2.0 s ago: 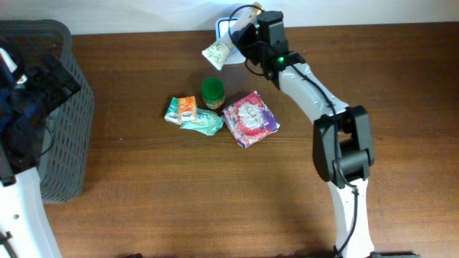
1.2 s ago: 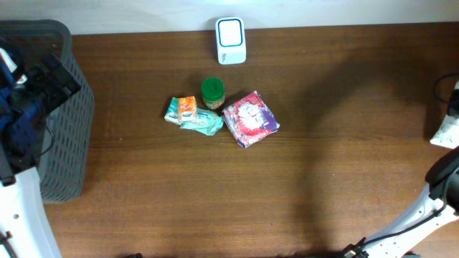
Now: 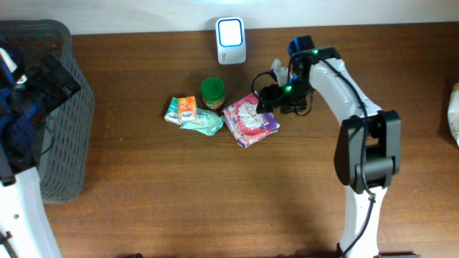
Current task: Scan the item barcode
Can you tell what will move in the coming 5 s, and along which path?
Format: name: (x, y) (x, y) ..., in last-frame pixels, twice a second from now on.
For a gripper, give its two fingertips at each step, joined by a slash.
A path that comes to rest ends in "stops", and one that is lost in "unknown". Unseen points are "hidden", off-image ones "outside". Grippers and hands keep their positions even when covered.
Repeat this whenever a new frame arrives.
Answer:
pink and purple packet: (250, 119) (271, 111) (303, 117) (283, 119) (266, 97) (251, 69) (237, 42) (275, 66) (311, 90) (338, 112) (349, 121)
robot's right gripper: (259, 111)/(280, 111) (267, 119)/(267, 119) (324, 109)/(328, 108) (250, 91)/(282, 86) (289, 103)/(309, 107) (278, 89)/(278, 89) (250, 41)/(250, 41) (249, 45)/(249, 45) (325, 82)/(325, 82) (298, 100)/(310, 99) (364, 97)/(388, 106)

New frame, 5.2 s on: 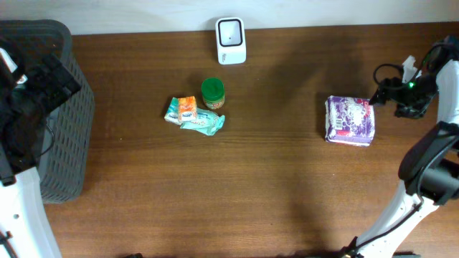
pink and purple packet: (349, 121) (351, 117) (343, 106) (280, 121) (266, 124) (256, 107) (245, 36) (226, 27) (385, 57) (420, 98) (426, 113)
robot's right gripper: (370, 102)/(393, 111) (359, 121)/(366, 124) (363, 96)/(363, 96) (243, 120)/(263, 114) (278, 97)/(298, 96) (269, 124)/(269, 124) (253, 21)/(253, 21) (235, 26)/(235, 26) (402, 59)/(402, 59) (444, 76)/outside (298, 68)/(321, 75)

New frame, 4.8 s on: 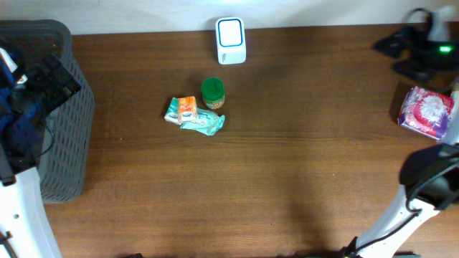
robot's right gripper: (367, 47)/(386, 64) (230, 91)/(255, 85) (190, 122)/(220, 110) (187, 126)/(217, 113) (185, 124)/(212, 108) (192, 133)/(218, 117) (190, 129)/(217, 113) (210, 120)/(239, 117) (208, 116)/(234, 116) (194, 76)/(224, 70) (204, 91)/(225, 87)

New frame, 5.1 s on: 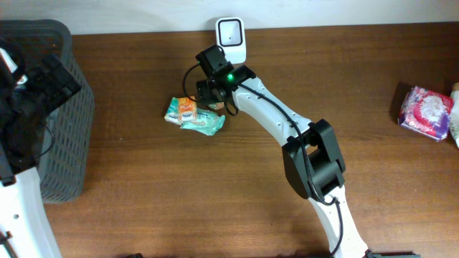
green-lidded jar: (214, 94) (245, 106) (256, 107) (262, 110) (262, 114) (266, 117) (268, 117) (261, 115) (242, 99) (224, 83) (244, 63)
robot's left gripper: (26, 101)/(65, 70) (26, 101)/(65, 70) (26, 101)/(65, 70) (26, 101)/(65, 70) (26, 101)/(65, 70) (26, 101)/(65, 70) (26, 101)/(65, 70) (26, 101)/(65, 70) (26, 101)/(65, 70) (26, 101)/(65, 71) (37, 126)/(77, 96)
robot's right gripper: (204, 93)/(227, 89) (242, 107)/(262, 103) (249, 94)/(280, 92) (252, 87)/(271, 109) (255, 108)/(269, 118) (255, 121)/(280, 110) (251, 114)/(280, 115) (250, 118)/(269, 120) (225, 78)/(234, 95) (221, 73)/(228, 92) (240, 55)/(256, 61)

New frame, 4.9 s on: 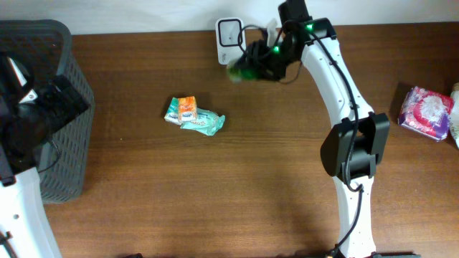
green-lidded jar: (245, 71) (235, 9) (222, 6) (354, 42) (401, 76) (396, 85) (397, 90) stops
teal wipes pouch: (203, 122) (203, 122) (203, 122) (203, 122) (203, 122) (203, 122) (203, 122) (203, 122) (203, 122) (237, 123) (242, 141)
orange tissue pack: (187, 109) (187, 109) (187, 109) (187, 109) (187, 109) (187, 109) (187, 109) (187, 109) (187, 109) (200, 118) (205, 122)
robot's right gripper: (237, 66)/(252, 74) (233, 12)/(249, 15) (219, 6)/(234, 9) (346, 17)/(360, 27) (403, 75)/(416, 86) (388, 78)/(408, 91) (328, 51)/(358, 62) (199, 130)/(218, 105) (208, 135)/(217, 122) (246, 113)/(249, 113) (263, 142)/(275, 149)

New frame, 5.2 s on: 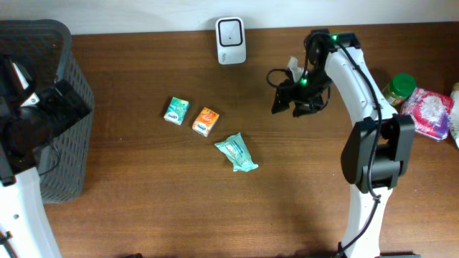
teal wipes pouch: (237, 153) (237, 153) (240, 151) (247, 143) (257, 134) (259, 116) (245, 72) (240, 43) (244, 66) (295, 125) (280, 128)
robot's right gripper: (274, 112)/(291, 115) (216, 148)/(238, 130) (226, 161)/(240, 148) (234, 126)/(239, 125) (263, 130)/(277, 133) (261, 132)/(276, 135) (245, 72)/(246, 73) (235, 46)/(237, 46) (248, 62)/(251, 61) (284, 123)/(292, 121) (269, 118)/(292, 107)

